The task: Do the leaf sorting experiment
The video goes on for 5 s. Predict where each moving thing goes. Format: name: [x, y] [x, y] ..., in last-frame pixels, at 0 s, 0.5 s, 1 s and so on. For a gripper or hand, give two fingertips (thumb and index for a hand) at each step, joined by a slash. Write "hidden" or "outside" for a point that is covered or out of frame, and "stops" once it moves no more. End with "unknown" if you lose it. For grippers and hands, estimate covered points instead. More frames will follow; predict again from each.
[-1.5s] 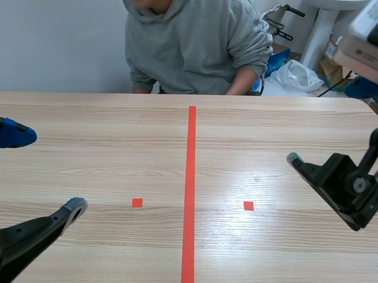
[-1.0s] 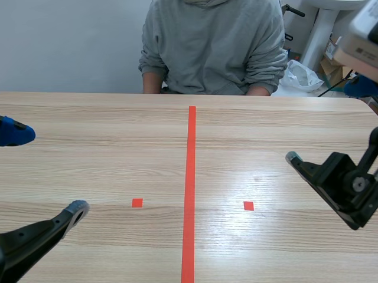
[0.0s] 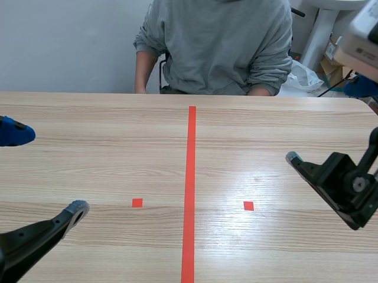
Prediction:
hand on the left: outside outside [200, 160]/[182, 165] [211, 163]/[177, 163] outside outside outside outside outside outside outside
robot's left gripper: [32, 141]/[81, 202] [32, 141]/[81, 202] [32, 141]/[81, 202] [32, 141]/[81, 202] [32, 141]/[81, 202] [32, 141]/[81, 202] [32, 141]/[81, 202] [32, 141]/[81, 202] [35, 120]/[88, 180] [31, 126]/[81, 176] [31, 126]/[81, 177]
robot's right gripper: [294, 154]/[350, 93] [294, 154]/[350, 93] [295, 155]/[351, 94] [295, 155]/[351, 94] [295, 155]/[351, 94] [295, 155]/[351, 94] [295, 155]/[351, 94] [296, 157]/[352, 95] [291, 161]/[344, 105] [303, 155]/[349, 124] [275, 127]/[309, 106]

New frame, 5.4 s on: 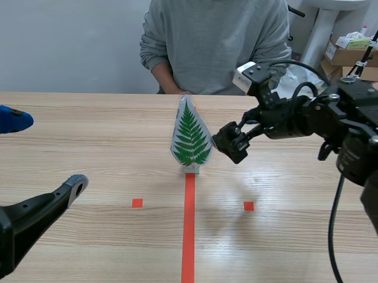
green fern leaf card: [192, 137] [192, 137] [191, 136] [190, 136] [223, 127] [313, 108] [353, 123] [365, 134] [367, 145] [367, 150] [367, 150]
robot's right gripper: [214, 138]/[243, 119] [175, 136]/[205, 120] [181, 140]/[198, 131] [188, 131]/[188, 131] [200, 131]/[200, 131] [313, 102]/[313, 102] [367, 107]/[367, 107] [373, 123]/[373, 123] [368, 130]/[376, 130] [347, 143]/outside [359, 115]/outside

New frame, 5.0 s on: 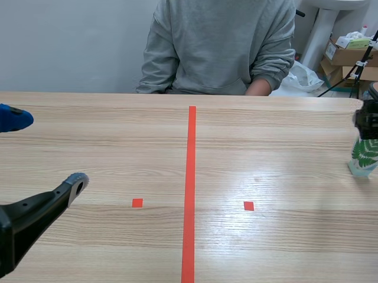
robot's left gripper: [31, 125]/[81, 175] [31, 125]/[81, 175] [31, 118]/[82, 166] [31, 124]/[82, 173] stops
robot's right gripper: [359, 115]/outside [356, 123]/outside [331, 168]/outside [329, 164]/[376, 136] stops

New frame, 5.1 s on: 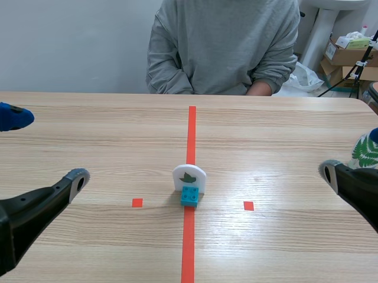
ivy leaf card with blue brick: [190, 184] [190, 184] [190, 184] [190, 184] [190, 184] [190, 184] [190, 183] [188, 178] [136, 154] [57, 133] [45, 143]
hand on the right: outside outside outside outside outside outside [158, 80]/[155, 86] [161, 84]/[159, 89] [166, 92]/[163, 95] [162, 91]/[158, 94] [161, 91]/[157, 94]
robot's left gripper: [31, 123]/[82, 172] [31, 123]/[82, 172] [41, 126]/[88, 173] [107, 165]/[136, 201] [149, 160]/[171, 193] [176, 163]/[200, 193] [186, 171]/[196, 185] [192, 177]/[192, 177] [142, 150]/[142, 150] [44, 130]/[45, 130] [31, 142]/[32, 143]

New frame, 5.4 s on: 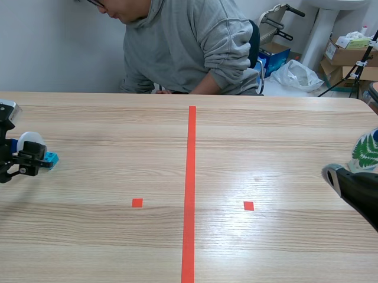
tall white card with grass stalk: hidden hidden hidden hidden hidden [176, 68] [185, 128] [189, 148] [190, 153] stops
hand on the left: outside outside outside outside [120, 94]/[112, 99] [160, 51]/[161, 57] [182, 100]/[185, 108] [180, 110]/[180, 117] [174, 103]/[169, 110] outside outside
robot's left gripper: [23, 146]/[41, 149] [20, 138]/[60, 147] [20, 84]/[65, 107] [74, 111]/[115, 155] [82, 124]/[134, 185] [82, 123]/[134, 184] [82, 127]/[133, 187] stops

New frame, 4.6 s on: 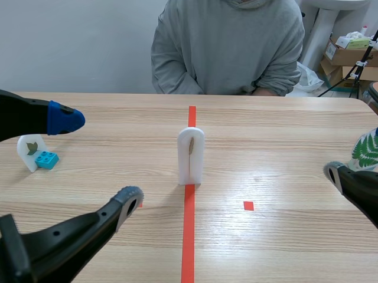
tall white card with grass stalk: [191, 156] [191, 156] [191, 156] [191, 156] [191, 156] [191, 156] [191, 156] [193, 161] [152, 162] [82, 159] [27, 157]
robot's left gripper: [81, 126]/[132, 187] [81, 126]/[132, 187] [81, 126]/[132, 187] [77, 133]/[124, 190] [89, 154]/[118, 188] [145, 152]/[167, 184] [179, 157]/[201, 186] [194, 163]/[202, 172] [198, 167]/[198, 168] [127, 140]/[128, 140] [24, 165]/[24, 165]

